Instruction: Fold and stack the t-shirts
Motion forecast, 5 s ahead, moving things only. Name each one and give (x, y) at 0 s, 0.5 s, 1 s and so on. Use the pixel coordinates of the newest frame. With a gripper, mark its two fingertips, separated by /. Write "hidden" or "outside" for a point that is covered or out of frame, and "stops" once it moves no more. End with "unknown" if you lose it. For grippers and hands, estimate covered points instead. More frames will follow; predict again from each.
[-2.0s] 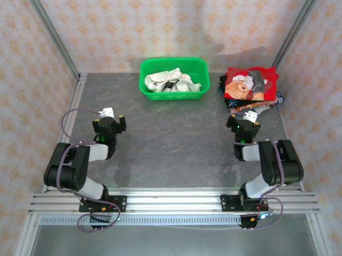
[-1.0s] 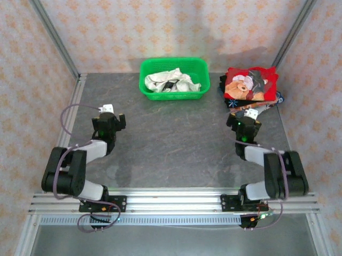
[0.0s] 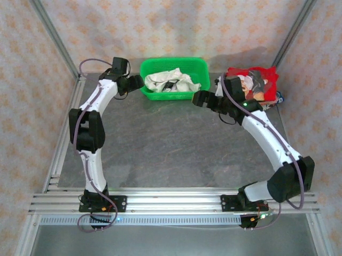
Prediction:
green plastic basket: (174, 78) (173, 80) (168, 90) (165, 103) (164, 104) (160, 106) (159, 107) (158, 109) (158, 111) (132, 93) (104, 90)
white t-shirt with robot arm print: (171, 82) (170, 84) (165, 93) (161, 107) (161, 108) (159, 109) (158, 111) (157, 113) (157, 114) (196, 29) (210, 99)
robot's left gripper: (128, 89)/(141, 84) (137, 92)/(143, 89) (134, 106)/(136, 105) (129, 119)/(131, 118) (129, 121)/(131, 120) (125, 123)/(126, 122) (108, 122)/(108, 121) (123, 127)/(125, 126) (125, 131)/(126, 130) (107, 115)/(107, 114) (89, 116)/(90, 114)
robot's right gripper: (196, 99)/(213, 104) (188, 88)/(204, 94) (176, 89)/(193, 90) (171, 111)/(183, 110) (175, 107)/(184, 106) (171, 94)/(171, 94) (183, 11)/(183, 11) (150, 92)/(164, 94) (159, 101)/(159, 101) (208, 14)/(208, 14) (207, 47)/(208, 47)

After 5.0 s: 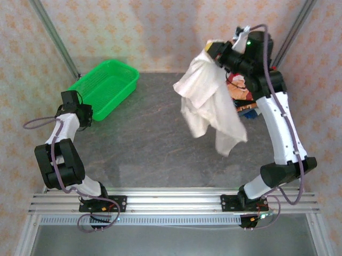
green plastic basket: (104, 90) (93, 90) (87, 90) stops
white t-shirt with robot arm print: (210, 99) (197, 114) (188, 121) (187, 120) (186, 121) (186, 121) (186, 121) (186, 118) (184, 108) (181, 99) (178, 106)
robot's left gripper: (89, 116)/(90, 114) (84, 121)/(84, 120) (91, 120)/(92, 104) (111, 102)/(121, 87) (151, 115)/(162, 108) (163, 115)/(173, 109) (168, 113)/(175, 109) (166, 109)/(167, 109) (146, 80)/(146, 80) (119, 57)/(119, 57) (99, 63)/(99, 63)
robot's right gripper: (207, 48)/(207, 48) (198, 90)/(198, 90) (178, 90)/(189, 96) (208, 114)/(220, 121) (204, 126)/(210, 132) (203, 127)/(207, 132) (203, 128)/(207, 132) (208, 104)/(208, 104) (224, 84)/(224, 84) (245, 55)/(245, 55) (258, 47)/(258, 47)

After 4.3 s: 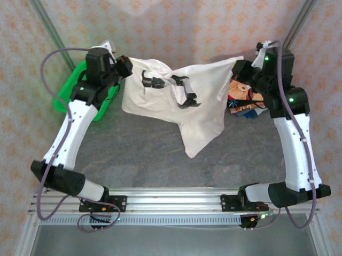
white t-shirt with robot arm print: (182, 96) (180, 103) (177, 110) (174, 117) (172, 115) (170, 114) (170, 114) (170, 114) (169, 113) (171, 116) (171, 117)
robot's left gripper: (129, 62)/(129, 61) (108, 58)/(108, 58) (100, 72)/(100, 72) (125, 91)/(130, 90) (100, 104)/(120, 95) (102, 157)/(114, 147) (106, 152)/(113, 143) (107, 152)/(109, 149) (109, 147)/(109, 147) (104, 134)/(104, 134) (100, 126)/(100, 126)
robot's right gripper: (235, 65)/(236, 65) (259, 43)/(259, 43) (253, 52)/(253, 52) (217, 61)/(219, 62) (213, 80)/(227, 85) (213, 146)/(224, 155) (212, 149)/(222, 158) (209, 155)/(215, 161) (214, 147)/(214, 147) (233, 142)/(233, 142) (239, 133)/(239, 133)

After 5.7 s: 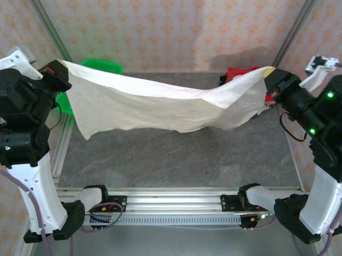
white t-shirt with robot arm print: (165, 102) (172, 117) (169, 127) (173, 124) (179, 131) (178, 131) (177, 130) (173, 128) stops
robot's left gripper: (59, 62)/(59, 62) (38, 64)/(38, 64) (43, 66)/(43, 66) (89, 66)/(92, 64) (83, 55)/(98, 41) (106, 129)/(122, 117) (121, 144)/(134, 133) (116, 137)/(127, 127) (111, 128)/(123, 116) (105, 133)/(118, 120) (110, 152)/(123, 140)
robot's right gripper: (267, 71)/(267, 71) (298, 66)/(298, 66) (274, 42)/(274, 42) (225, 35)/(227, 38) (222, 47)/(233, 60) (227, 125)/(239, 140) (223, 149)/(234, 164) (226, 135)/(237, 151) (224, 126)/(235, 140) (212, 165)/(224, 175) (212, 172)/(220, 179)

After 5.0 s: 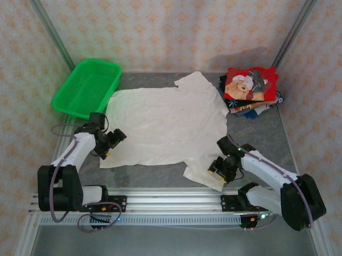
robot's left gripper: (110, 153)/(123, 140) (108, 151)/(121, 137) (105, 151)/(118, 137) (105, 156)/(118, 142) (102, 155)/(115, 140) (97, 157)/(110, 141) (99, 162)/(109, 151) (101, 168)/(108, 160) (106, 161)/(106, 161) (100, 152)/(100, 152) (100, 155)/(100, 155)
robot's right gripper: (212, 173)/(220, 179) (211, 159)/(221, 166) (221, 169)/(229, 176) (223, 179)/(229, 183) (222, 181)/(227, 184) (226, 178)/(226, 178) (223, 160)/(223, 160) (222, 160)/(222, 160) (224, 161)/(224, 161) (231, 156)/(231, 156) (237, 156)/(237, 156)

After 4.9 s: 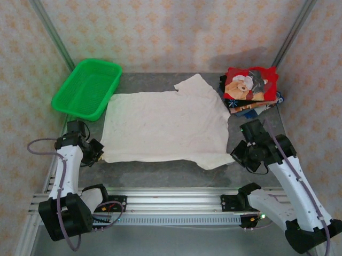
white t-shirt with robot arm print: (169, 125) (170, 119) (169, 117) (169, 117) (169, 116) (169, 116) (169, 116) (169, 116) (170, 116) (170, 120) (171, 122)
robot's left gripper: (100, 155)/(100, 155) (101, 137)/(101, 137) (102, 134)/(102, 134) (104, 133)/(104, 133) (107, 130)/(107, 130) (107, 121)/(117, 111) (115, 140)/(122, 133) (120, 141)/(125, 136) (116, 139)/(120, 136) (115, 143)/(119, 139) (115, 144)/(119, 140)
robot's right gripper: (237, 159)/(237, 159) (230, 139)/(231, 139) (230, 121)/(230, 121) (228, 110)/(228, 110) (225, 105)/(225, 105) (213, 95)/(226, 97) (217, 139)/(227, 144) (216, 143)/(221, 147) (228, 138)/(228, 138) (233, 151)/(233, 151) (231, 141)/(239, 146)

